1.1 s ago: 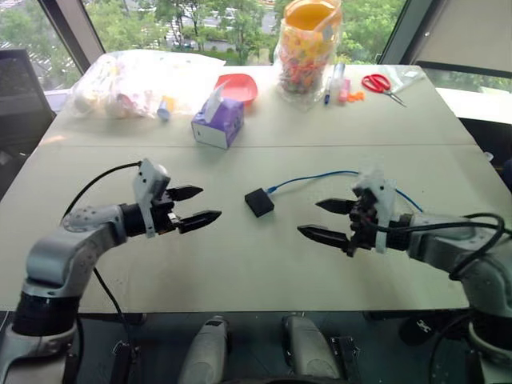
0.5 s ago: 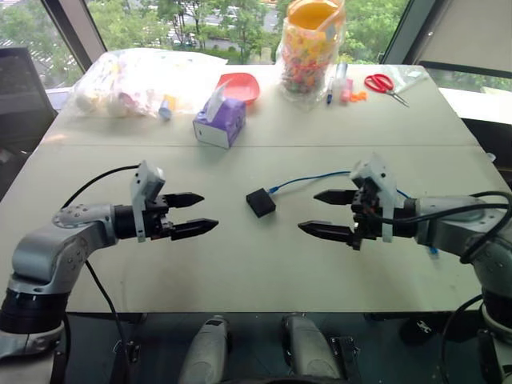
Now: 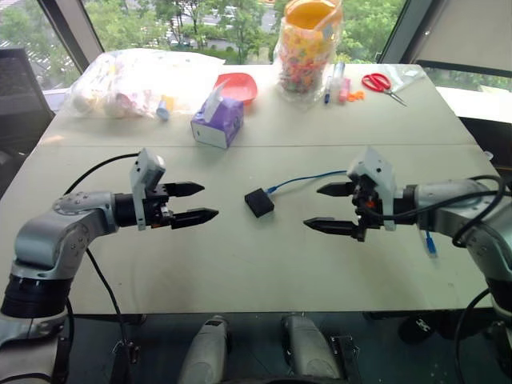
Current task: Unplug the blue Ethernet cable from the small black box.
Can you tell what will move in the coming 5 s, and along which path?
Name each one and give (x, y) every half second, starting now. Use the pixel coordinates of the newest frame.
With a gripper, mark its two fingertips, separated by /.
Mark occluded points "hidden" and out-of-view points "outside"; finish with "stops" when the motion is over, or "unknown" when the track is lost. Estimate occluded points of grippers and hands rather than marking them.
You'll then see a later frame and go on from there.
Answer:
small black box: (259, 202) (259, 202) (253, 202) (245, 196) (253, 182) (241, 174) (233, 180) (226, 188) (226, 193) stops
blue Ethernet cable: (362, 177) (362, 177) (359, 177) (347, 177) (350, 178) (342, 182) (340, 186) (339, 192) stops
left gripper: (205, 188)/(219, 212) (212, 186)/(226, 211) (206, 195)/(223, 221) (205, 193)/(222, 218) (215, 178)/(230, 201) (240, 165)/(250, 185) (234, 173)/(242, 190) (228, 182)/(234, 197) (229, 188)/(235, 202) stops
right gripper: (316, 190)/(302, 222) (296, 172)/(288, 203) (270, 179)/(264, 200) (258, 184)/(256, 191) (265, 170)/(265, 176) (254, 158)/(255, 168) (260, 163)/(257, 180) (270, 171)/(261, 196) (257, 174)/(248, 197) (249, 183)/(243, 197) (250, 185)/(246, 196)

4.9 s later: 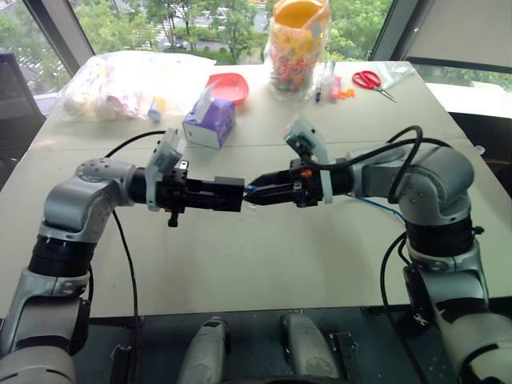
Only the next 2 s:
small black box: (229, 194) (229, 194) (229, 193) (236, 185) (245, 178)
blue Ethernet cable: (338, 194) (348, 189) (358, 185) (366, 177) (370, 180)
left gripper: (231, 189)/(237, 203) (231, 188)/(237, 203) (231, 188)/(237, 202) (237, 180)/(244, 192) (245, 175)/(253, 183)
right gripper: (247, 186)/(243, 198) (261, 182)/(258, 191) (275, 178)/(273, 184) (291, 165)/(282, 171) (315, 164)/(290, 173)

